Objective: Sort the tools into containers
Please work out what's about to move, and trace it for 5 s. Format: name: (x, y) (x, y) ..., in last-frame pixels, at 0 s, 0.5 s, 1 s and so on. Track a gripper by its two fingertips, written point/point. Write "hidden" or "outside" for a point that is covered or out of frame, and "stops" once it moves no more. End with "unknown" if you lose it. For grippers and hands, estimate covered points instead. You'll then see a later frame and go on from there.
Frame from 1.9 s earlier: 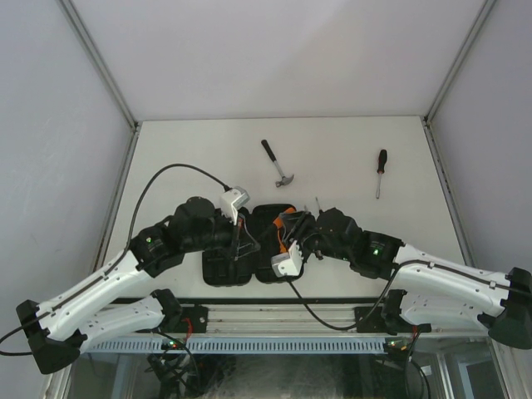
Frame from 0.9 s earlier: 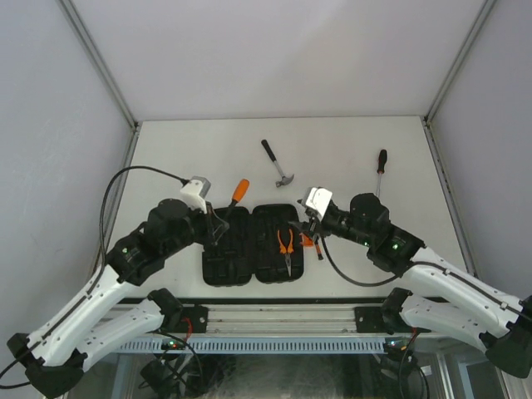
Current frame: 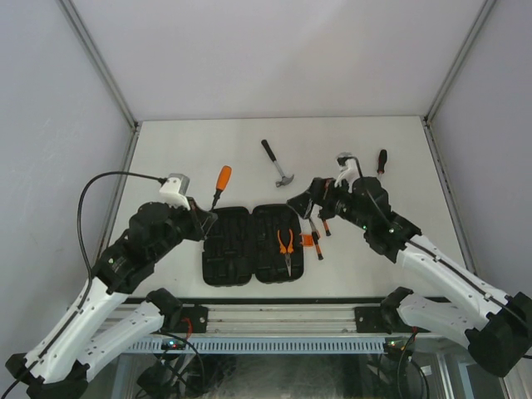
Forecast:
orange-handled screwdriver: (216, 197) (214, 196) (224, 198) (229, 199) (231, 199) (233, 200) (249, 203) (245, 215) (242, 227) (242, 231) (244, 232)
robot's left gripper: (215, 214)/(215, 214) (215, 213)/(215, 213) (224, 214)/(224, 214) (227, 217)/(227, 217) (229, 216)/(229, 216) (225, 216)/(235, 219) (218, 216)/(232, 217) (189, 212)/(203, 207) (173, 219)/(190, 214) stops
robot's right gripper: (289, 200)/(311, 197) (264, 188)/(281, 191) (233, 186)/(245, 190) (235, 182)/(244, 188) (236, 183)/(240, 186) (238, 185)/(241, 187) (253, 190)/(257, 191) (247, 201)/(252, 202) (240, 214)/(245, 214) stops

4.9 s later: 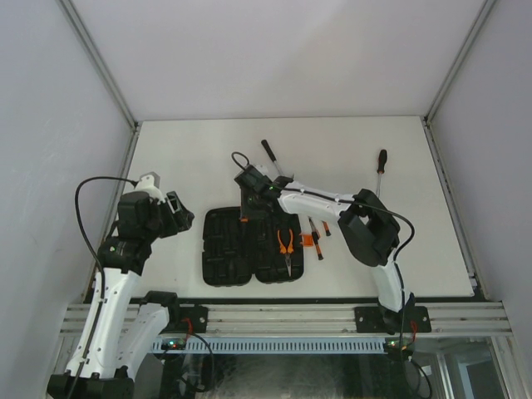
robot's right gripper: (243, 216)/(249, 216) (242, 216)/(249, 216) (241, 217)/(248, 217) (241, 218)/(246, 218) (242, 221)/(246, 221) (241, 222)/(245, 222) (241, 230)/(245, 229) (243, 229)/(247, 229) (242, 230)/(247, 229) (242, 226)/(247, 226) (238, 225)/(247, 225)

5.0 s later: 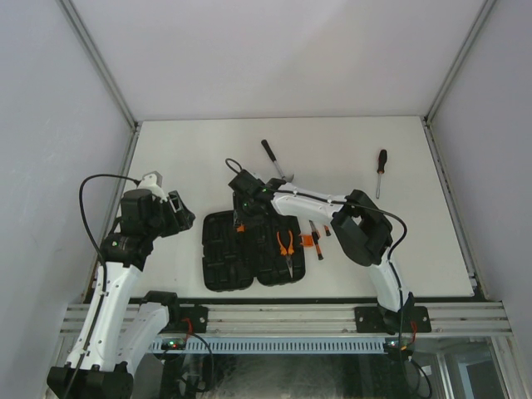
robot's right gripper: (238, 225)/(247, 225) (241, 227)/(246, 226) (240, 232)/(245, 232) (241, 233)/(244, 233) (243, 230)/(246, 230) (240, 232)/(243, 232) (239, 235)/(243, 234) (241, 233)/(244, 233) (242, 229)/(245, 228) (241, 236)/(245, 236) (242, 239)/(245, 239)

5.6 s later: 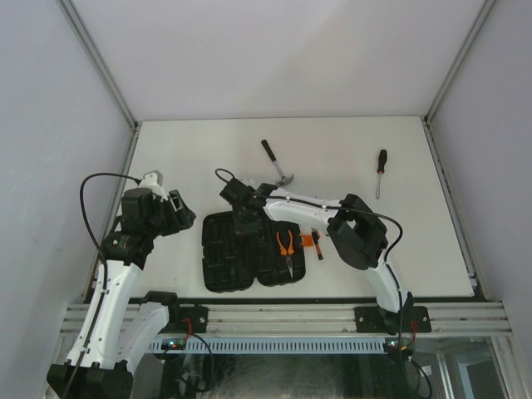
robot's left gripper: (176, 219)/(193, 214) (176, 219)/(193, 214) (192, 220)/(209, 216) (219, 230)/(233, 227) (231, 233)/(243, 231) (237, 236)/(244, 235) (241, 237)/(243, 237) (242, 235)/(244, 235) (239, 226)/(246, 224) (237, 227)/(243, 226) (240, 237)/(244, 237)
robot's right gripper: (242, 232)/(245, 232) (244, 231)/(247, 230) (252, 236)/(259, 235) (264, 246)/(269, 245) (265, 247)/(269, 246) (268, 250)/(270, 249) (268, 250)/(270, 249) (269, 249)/(270, 249) (268, 248)/(270, 248) (265, 237)/(268, 236) (287, 233)/(289, 233)

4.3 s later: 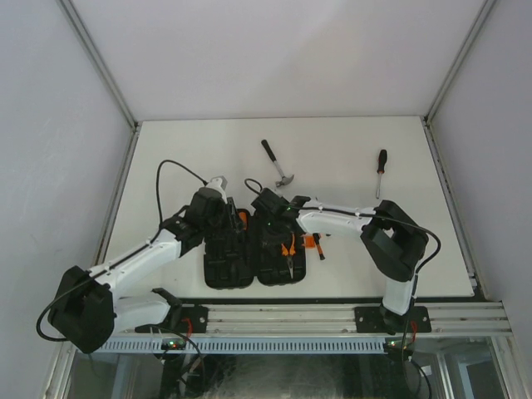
orange-handled screwdriver: (244, 239) (244, 239) (244, 239) (244, 239) (244, 239) (244, 238) (245, 237) (248, 235) (256, 228) (256, 228) (250, 234)
black tool case: (254, 247) (254, 247) (254, 247) (254, 247) (254, 247) (255, 246) (255, 246) (257, 243) (264, 236) (264, 236) (259, 243)
orange-handled pliers: (288, 251) (288, 251) (288, 251) (288, 251) (288, 251) (288, 251) (289, 251) (291, 249) (297, 245) (298, 245) (293, 250)
robot's left gripper: (237, 225)/(244, 224) (240, 232)/(244, 231) (239, 240)/(242, 240) (242, 237)/(244, 237) (243, 237)/(244, 237) (244, 235)/(244, 235) (245, 236)/(245, 236) (246, 239)/(246, 239) (257, 230)/(257, 230) (255, 230)/(255, 230) (237, 236)/(242, 236)
robot's right gripper: (265, 243)/(268, 243) (276, 230)/(278, 230) (300, 231)/(303, 231) (302, 231)/(304, 231) (302, 232)/(304, 233) (303, 234)/(305, 234) (305, 235)/(307, 235) (309, 232)/(311, 232) stops

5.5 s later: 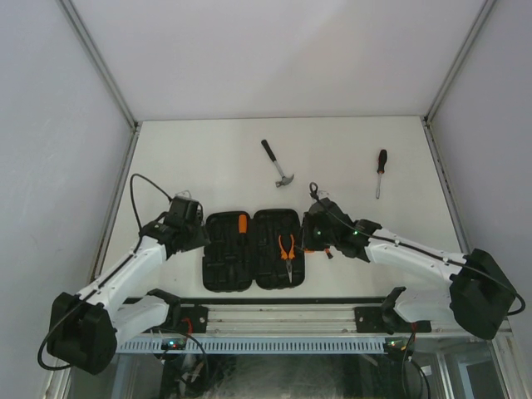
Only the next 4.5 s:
orange-handled screwdriver: (243, 241) (244, 241) (241, 241) (245, 241) (249, 241) (252, 241) stops
black tool case: (254, 250) (254, 250) (253, 249) (257, 249) (261, 249) (264, 248) stops
orange-handled pliers: (288, 255) (288, 255) (287, 250) (291, 250) (294, 249) stops
orange hex key set: (310, 246) (310, 246) hidden hidden hidden (316, 236) stops
robot's left gripper: (197, 243)/(208, 240) (202, 249)/(212, 245) (205, 249)/(209, 247) (206, 255)/(209, 252) (214, 254)/(217, 251) (216, 253)/(221, 249) stops
robot's right gripper: (296, 243)/(299, 243) (292, 242)/(296, 242) (292, 242)/(296, 242) (282, 236)/(286, 236) (247, 236)/(251, 236) (246, 237)/(248, 236) (251, 241)/(254, 241) stops

